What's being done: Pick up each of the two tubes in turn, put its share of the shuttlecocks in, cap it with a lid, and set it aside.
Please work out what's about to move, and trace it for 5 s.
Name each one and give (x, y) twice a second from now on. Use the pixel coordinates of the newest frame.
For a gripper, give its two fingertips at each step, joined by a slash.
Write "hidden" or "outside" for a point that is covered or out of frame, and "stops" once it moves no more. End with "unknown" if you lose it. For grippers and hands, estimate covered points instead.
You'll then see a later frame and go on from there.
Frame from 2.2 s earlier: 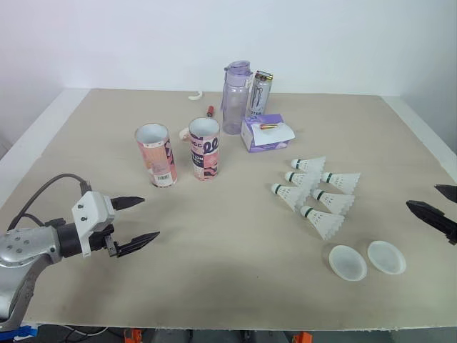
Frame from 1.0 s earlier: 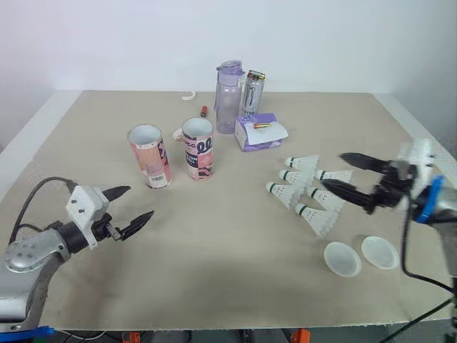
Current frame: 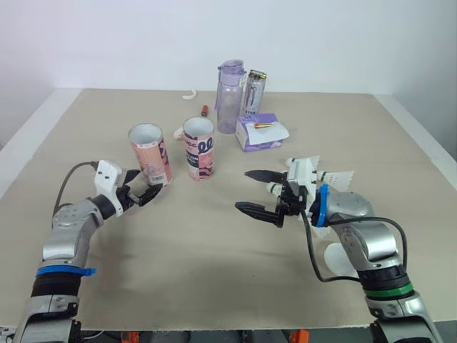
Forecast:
pink shuttlecock tube: (151, 156) (152, 154) (156, 154) (163, 160) (182, 180) (202, 199) (220, 215) (234, 213) (235, 211) (237, 209) (238, 208)
left gripper: (141, 170)/(164, 184) (149, 164)/(170, 176) (159, 163)/(178, 175) (165, 169)/(183, 181) (181, 189)/(194, 203) (197, 209)/(204, 225) (211, 224)/(215, 242) (219, 222)/(222, 238) (221, 220)/(224, 236) (222, 218)/(225, 234) (223, 216)/(226, 233)
right gripper: (235, 204)/(243, 173) (236, 202)/(247, 171) (239, 203)/(250, 171) (241, 207)/(253, 174) (245, 221)/(256, 186) (250, 236)/(259, 198) (257, 247)/(267, 208) (273, 240)/(289, 208) (284, 235)/(307, 215) (296, 229)/(324, 222) (305, 225)/(329, 222)

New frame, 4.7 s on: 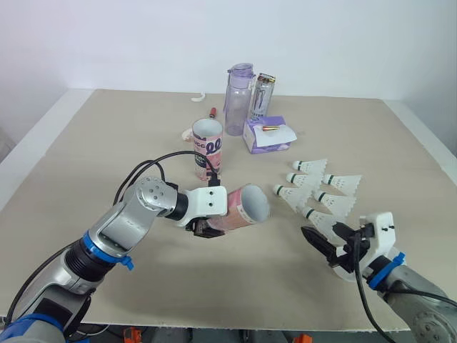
white shuttlecock: (324, 223) (326, 217) (328, 210) hidden hidden hidden hidden hidden hidden hidden hidden
white shuttlecock: (293, 196) (293, 196) (293, 196) (293, 196) (294, 197) (295, 197) (294, 197) (293, 196) (293, 196) (290, 194) (300, 170)
right gripper: (301, 227)/(331, 224) (308, 223)/(328, 221) (316, 219)/(324, 217) (307, 214)/(310, 207) (291, 213)/(292, 198) (274, 213)/(273, 189) (275, 209)/(286, 190) (284, 203)/(309, 197) (278, 198)/(293, 195) (278, 194)/(284, 193) (292, 176)/(296, 174)

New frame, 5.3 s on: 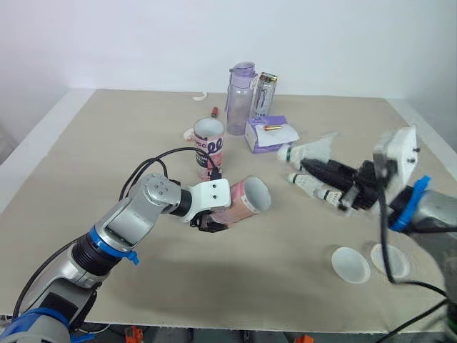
white shuttlecock: (308, 153) (276, 184) (258, 191) (252, 194) (251, 194) (251, 194) (251, 194) (251, 194) (252, 194) hidden hidden
white shuttlecock: (338, 200) hidden (338, 200) (337, 200) (336, 200) (336, 199) (336, 199) (323, 194) (292, 181) (265, 186) (261, 191)
right gripper: (301, 162)/(305, 159) (272, 198)/(276, 192) (278, 203)/(289, 177) (297, 204)/(316, 176) (311, 205)/(336, 192) (320, 203)/(339, 201) (321, 201)/(327, 200) (312, 200)/(316, 198) (283, 196)/(286, 192) (264, 200)/(267, 193) (275, 196)/(277, 176)

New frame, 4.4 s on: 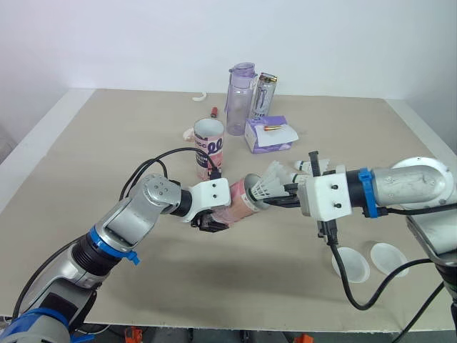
pink shuttlecock tube: (240, 200) (241, 200) (243, 200) (241, 200) (233, 200) (226, 199) (223, 200) (226, 202) (244, 216) (249, 221) (250, 221)
white shuttlecock: (266, 185) (262, 190) (258, 194) (259, 194) hidden hidden (231, 191) (231, 192) (247, 205) (252, 209) (254, 209)
white plastic lid: (351, 265) (351, 265) (351, 265) (349, 264) (343, 260) (339, 257) (340, 258) (345, 261) (350, 263) stops
left gripper: (226, 212)/(229, 227) (227, 211)/(230, 227) (228, 211)/(231, 227) (227, 211)/(230, 226) (221, 210)/(224, 226) (216, 209)/(219, 225) (215, 210)/(219, 226) (224, 214)/(231, 231) (246, 227)/(252, 245) (251, 232)/(257, 251) (252, 233)/(258, 252)
right gripper: (262, 201)/(265, 196) (273, 196)/(275, 180) (274, 193)/(275, 172) (245, 194)/(245, 190) (232, 198)/(231, 194) (231, 199)/(230, 196) (279, 190)/(279, 187) (309, 205)/(309, 201) (331, 225)/(331, 222) (355, 255)/(361, 227) (346, 255)/(350, 225)

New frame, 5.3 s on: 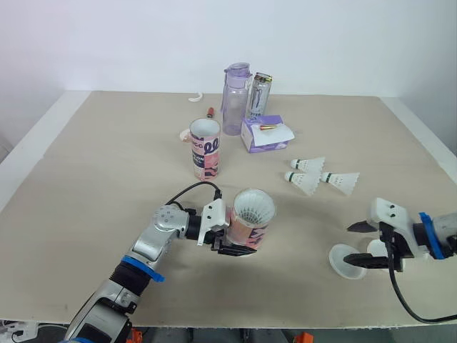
white plastic lid: (348, 262) (344, 259) (337, 249) (317, 212) (284, 200) (266, 199) (261, 202) (256, 201) stops
right gripper: (343, 259)/(346, 229) (335, 255)/(337, 231) (330, 236)/(331, 232) (310, 193)/(311, 189) (275, 181)/(274, 177) (253, 184)/(251, 179) (247, 187)/(245, 183) (245, 186)/(243, 182) (244, 184)/(242, 179) (243, 182)/(241, 177) (247, 181)/(245, 177)

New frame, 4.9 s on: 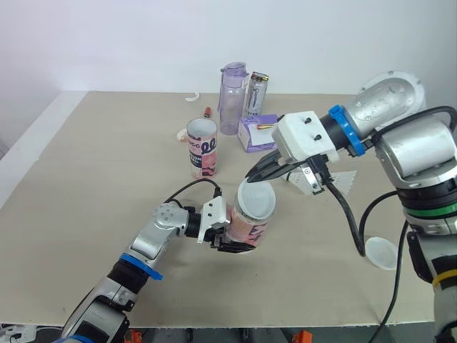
right gripper: (247, 182)/(245, 177) (248, 179)/(245, 175) (249, 181)/(247, 177) (250, 186)/(248, 181) (251, 193)/(246, 183) (257, 192)/(245, 162) (251, 188)/(249, 181) (248, 198)/(246, 194) (245, 199)/(244, 195) (243, 202)/(242, 198) (277, 206)/(276, 202)

